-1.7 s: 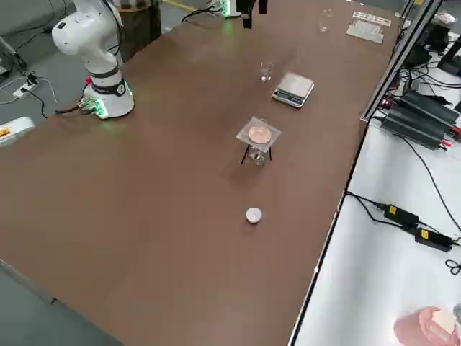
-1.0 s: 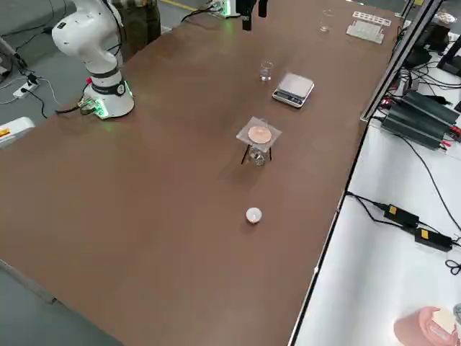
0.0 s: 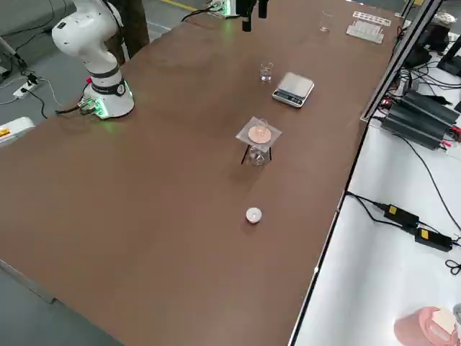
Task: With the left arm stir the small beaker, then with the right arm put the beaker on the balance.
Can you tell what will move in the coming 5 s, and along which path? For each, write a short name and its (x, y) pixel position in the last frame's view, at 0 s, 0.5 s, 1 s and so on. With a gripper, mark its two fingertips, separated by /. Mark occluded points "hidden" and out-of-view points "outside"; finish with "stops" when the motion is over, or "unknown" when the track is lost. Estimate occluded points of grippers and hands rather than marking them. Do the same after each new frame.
glass stirring rod: hidden (291, 30) (287, 35) (280, 44) (275, 53) (272, 56) (270, 59) (269, 62) stops
left gripper: (246, 31)/(262, 18) (246, 31)/(262, 18) (246, 31)/(262, 18) (246, 31)/(262, 18) (246, 31)/(262, 18) (247, 31)/(263, 18) (247, 32)/(263, 19) (247, 33)/(263, 20) (246, 36)/(262, 23) (245, 39)/(261, 26) (245, 40)/(260, 27)
right gripper: outside (294, 20)/(297, 22) (290, 26)/(293, 27) (282, 35)/(287, 36) (276, 43)/(281, 44) (274, 46)/(278, 47) (271, 49)/(275, 51) (270, 52)/(274, 53) stops

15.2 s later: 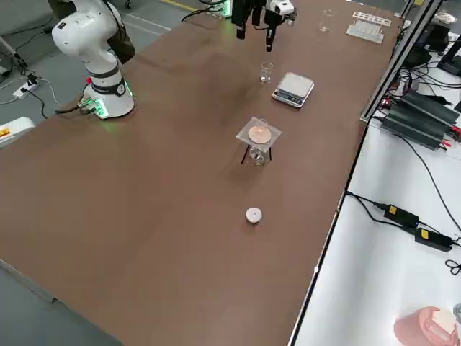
glass stirring rod: (267, 61) (268, 61) (268, 60) (270, 58) (271, 54) (270, 47) (272, 36) (275, 23) (279, 10) hidden hidden
left gripper: (241, 38)/(256, 25) (241, 38)/(256, 25) (241, 38)/(256, 25) (241, 38)/(256, 25) (241, 38)/(256, 25) (241, 38)/(256, 25) (244, 37)/(256, 24) (248, 35)/(255, 23) (252, 33)/(254, 21) (262, 31)/(265, 20) (272, 32)/(276, 23)
right gripper: (267, 51)/(270, 52) (268, 51)/(271, 51) (268, 50)/(271, 51) (270, 48)/(273, 48) (271, 43)/(274, 43) (270, 35)/(273, 36) outside outside outside outside outside

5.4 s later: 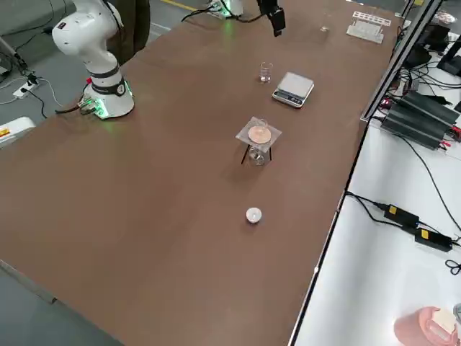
left gripper: (278, 36)/(283, 27) (283, 43)/(288, 34) (289, 49)/(292, 42) (289, 52)/(291, 47) (284, 57)/(286, 52) (277, 63)/(280, 58) (271, 70)/(274, 64) (265, 75)/(268, 69) (260, 80)/(262, 73) (261, 80)/(261, 73) (265, 79)/(262, 71)

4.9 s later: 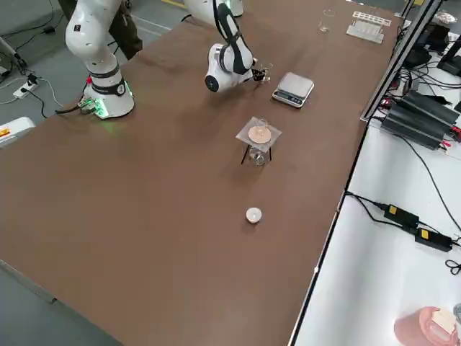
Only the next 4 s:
small glass beaker: (266, 71) (266, 71) (266, 71) (266, 71) (266, 71) (266, 71) (267, 71) (275, 66) (284, 61)
left gripper: (264, 79)/(262, 71) (267, 79)/(263, 71) (269, 80)/(263, 71) (270, 79)/(263, 70) (271, 78)/(263, 69) (272, 77)/(264, 69) (272, 75)/(264, 69) (280, 70)/(272, 64) (289, 65)/(281, 60)

